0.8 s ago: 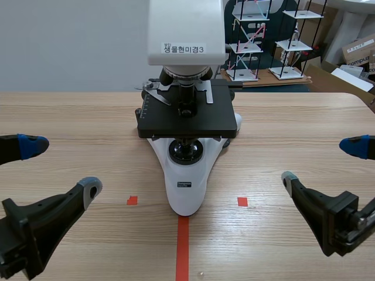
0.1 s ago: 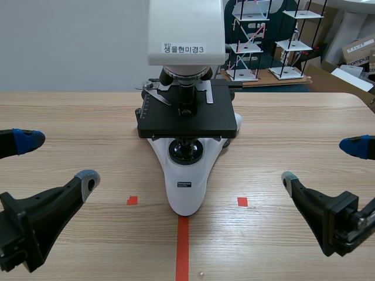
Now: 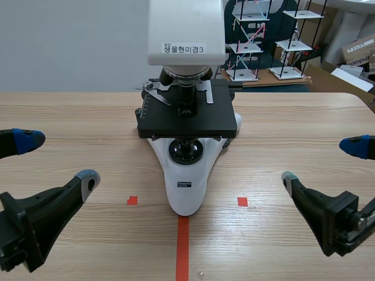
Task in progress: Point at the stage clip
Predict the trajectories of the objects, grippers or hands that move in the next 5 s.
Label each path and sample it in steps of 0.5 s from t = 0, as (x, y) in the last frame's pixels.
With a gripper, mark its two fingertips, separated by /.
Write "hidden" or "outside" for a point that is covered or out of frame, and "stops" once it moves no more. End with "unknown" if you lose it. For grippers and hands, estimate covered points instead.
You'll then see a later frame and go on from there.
robot's left gripper: (42, 142)/(90, 172) (42, 139)/(87, 169) (85, 125)/(90, 130) (99, 109)/(99, 109) (126, 105)/(126, 105) (124, 90)/(124, 90) (126, 93)/(126, 93) stops

